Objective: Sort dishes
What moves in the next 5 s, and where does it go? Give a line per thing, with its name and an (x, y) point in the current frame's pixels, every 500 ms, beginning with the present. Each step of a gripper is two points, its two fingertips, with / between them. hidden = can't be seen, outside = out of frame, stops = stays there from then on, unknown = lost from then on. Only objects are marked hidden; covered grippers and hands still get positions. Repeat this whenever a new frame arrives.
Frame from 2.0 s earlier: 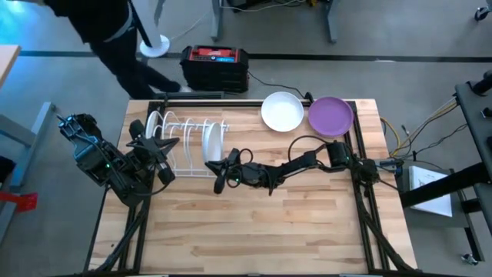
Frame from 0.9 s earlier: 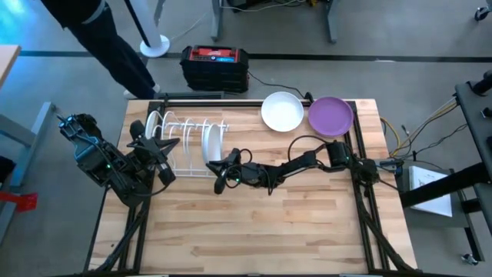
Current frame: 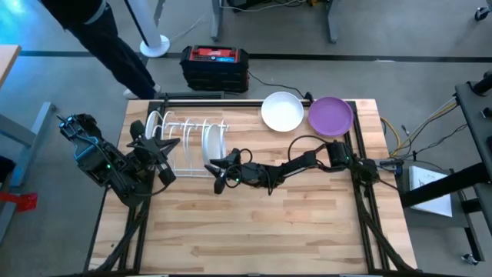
white plate: (214, 144) (212, 144) (227, 138) (242, 132) (253, 127) (261, 122) (251, 120) (244, 129) (248, 141) (248, 142) (244, 135)
left gripper: (180, 138)/(178, 138) (180, 138)/(178, 138) (183, 147)/(181, 146) (186, 156)/(184, 155) (186, 154)/(183, 152) (182, 144)/(180, 142) (180, 142)/(178, 141) (185, 150)/(183, 148) (196, 162)/(194, 160) (201, 168)/(199, 166) (200, 166)/(198, 165)
right gripper: (204, 166)/(210, 160) (204, 165)/(207, 162) (223, 161)/(225, 159) (241, 158)/(244, 155) (252, 153)/(255, 150) (258, 147)/(261, 145) (254, 142)/(256, 140) (256, 154)/(258, 152) (268, 158)/(269, 155) (268, 159)/(269, 156) (262, 153)/(263, 151)

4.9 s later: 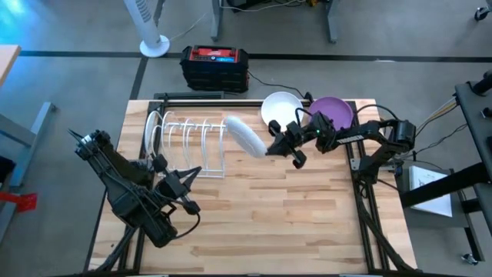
white plate: (246, 137) (234, 126) (230, 119) (218, 116) (209, 115) (208, 113) (209, 113) (210, 112) (213, 111) (212, 115) (210, 118)
left gripper: (201, 168)/(199, 166) (197, 159)/(194, 158) (190, 153)/(188, 152) (184, 148)/(182, 146) (180, 145)/(178, 144) (179, 146)/(177, 145) (179, 146)/(177, 145) (179, 145)/(177, 144) (181, 145)/(179, 144) stops
right gripper: (265, 155)/(266, 152) (249, 147)/(251, 144) (240, 140)/(241, 137) (225, 138)/(227, 135) (212, 138)/(215, 134) (208, 137)/(211, 134) (208, 137)/(211, 134) (208, 136)/(212, 133) (210, 135)/(213, 133) (210, 139)/(213, 136) (208, 142)/(211, 139)

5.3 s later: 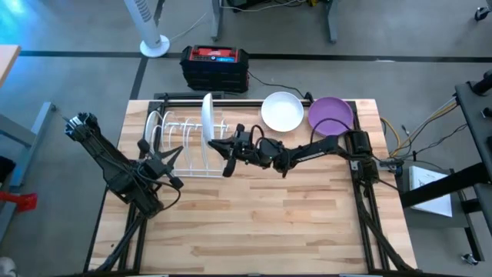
white plate: (208, 121) (208, 130) (209, 138) (209, 138) (209, 138) (209, 136) (209, 132) (209, 124) (209, 131) (211, 136) (213, 140)
right gripper: (208, 143)/(211, 140) (206, 151)/(209, 149) (207, 157)/(210, 155) (208, 157)/(211, 155) (208, 157)/(211, 154) (207, 155)/(210, 153) (207, 151)/(210, 149) (207, 146)/(210, 144) (207, 152)/(210, 150) (207, 157)/(210, 154) (207, 161)/(209, 157)

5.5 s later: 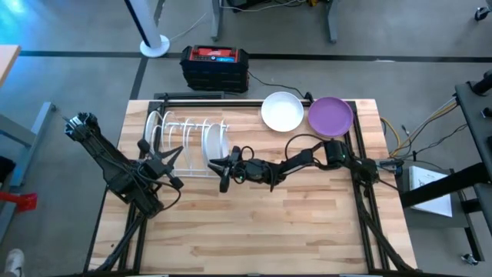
white plate: (215, 144) (216, 145) (216, 145) (216, 145) (214, 144) (208, 142) (206, 139) (214, 131) (228, 124) (230, 123) (226, 125)
right gripper: (207, 165)/(209, 160) (207, 170)/(210, 163) (206, 171)/(211, 163) (204, 168)/(209, 161) (203, 165)/(208, 159) (203, 162)/(207, 160) (203, 160)/(208, 158) (215, 154)/(218, 152) (230, 148)/(233, 146) stops

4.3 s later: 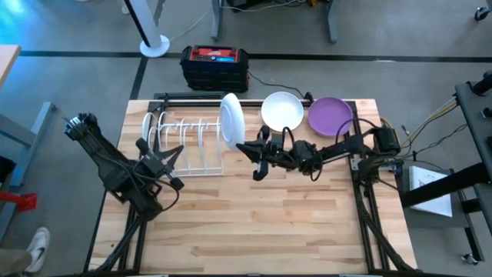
white plate: (232, 122) (228, 124) (223, 126) (218, 129) (233, 117) (247, 105) (253, 99) (249, 103) (246, 109) stops
left gripper: (184, 146)/(182, 145) (186, 148)/(183, 146) (187, 149)/(185, 148) (188, 151)/(186, 149) (188, 142)/(186, 140) (188, 132)/(185, 132) (187, 124)/(185, 123) (188, 123)/(185, 122) (189, 125)/(186, 124) (191, 130)/(188, 129) (195, 139)/(193, 139)
right gripper: (235, 145)/(238, 144) (232, 147)/(235, 146) (229, 150)/(232, 147) (226, 152)/(228, 149) (238, 139)/(241, 137) (250, 126)/(253, 124) (256, 119)/(259, 117) (253, 123)/(256, 121) (251, 129)/(254, 127) stops

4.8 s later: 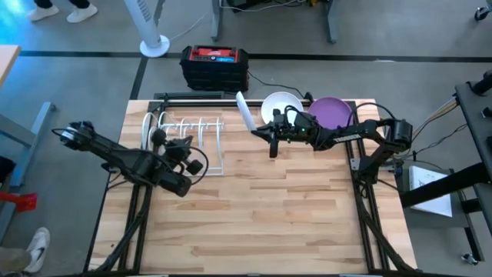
white plate: (246, 113) (246, 112) (246, 113) (244, 117) (246, 121) (249, 121) (255, 125) (258, 133) (258, 137) (257, 136) (252, 129)
left gripper: (193, 136)/(191, 135) (198, 144)/(196, 143) (197, 162)/(194, 160) (198, 173)/(195, 172) (196, 172)/(194, 170) (190, 165)/(188, 163) (188, 155)/(185, 154) (187, 145)/(184, 144) (186, 136)/(184, 135) (185, 130)/(183, 129) (183, 125)/(181, 124)
right gripper: (251, 132)/(253, 130) (251, 132)/(253, 130) (251, 133)/(253, 131) (251, 137)/(254, 135) (253, 140)/(255, 138) (255, 140)/(258, 138) (260, 144)/(262, 141) (265, 151)/(267, 148) (267, 155)/(269, 152) (266, 153)/(268, 150) (262, 147)/(264, 144)

